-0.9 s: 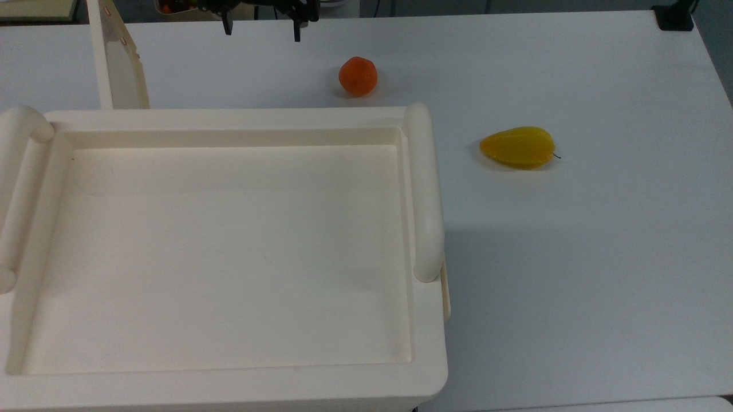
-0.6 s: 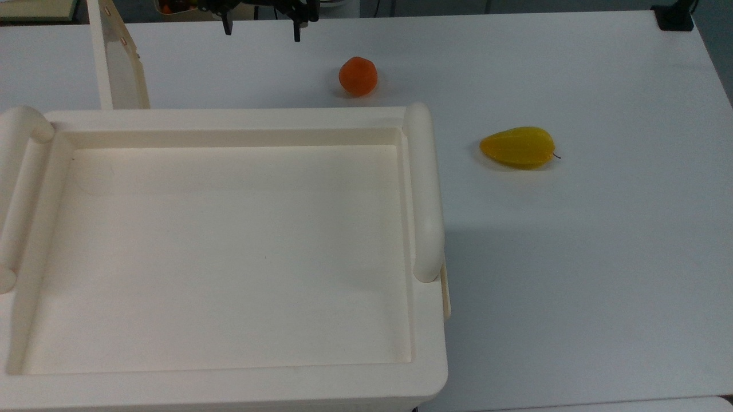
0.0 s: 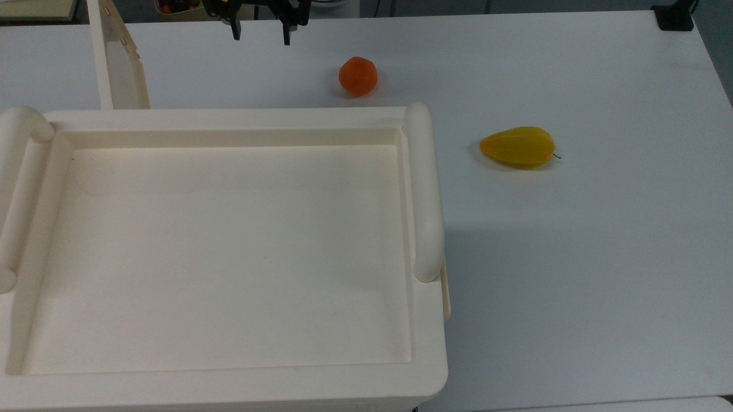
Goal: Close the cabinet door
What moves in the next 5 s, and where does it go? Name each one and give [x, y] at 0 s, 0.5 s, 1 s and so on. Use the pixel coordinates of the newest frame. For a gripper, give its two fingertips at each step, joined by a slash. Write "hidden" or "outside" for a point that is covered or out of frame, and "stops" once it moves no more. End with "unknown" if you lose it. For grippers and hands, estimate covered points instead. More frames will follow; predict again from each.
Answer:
cream cabinet door: [120, 64] [120, 64] [120, 64] [120, 64] [120, 64] [120, 64] [168, 70] [224, 110] hidden hidden hidden
gripper: [241, 39]/[286, 43] [255, 42]/[255, 42] [220, 21]/[221, 21] outside [61, 13]/[62, 14] [70, 35]/[71, 35] [136, 55]/[136, 55] [196, 90]/[197, 91] [201, 130]/[202, 131] [204, 137]/[205, 137] [251, 118]/[251, 118]

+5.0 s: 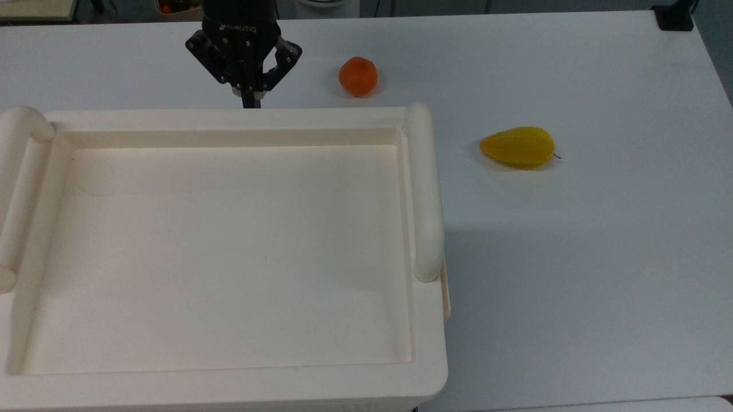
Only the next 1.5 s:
gripper: [253, 114]/[253, 114] [266, 39]/[267, 39] [261, 24]/[276, 25] [235, 18]/[296, 19]

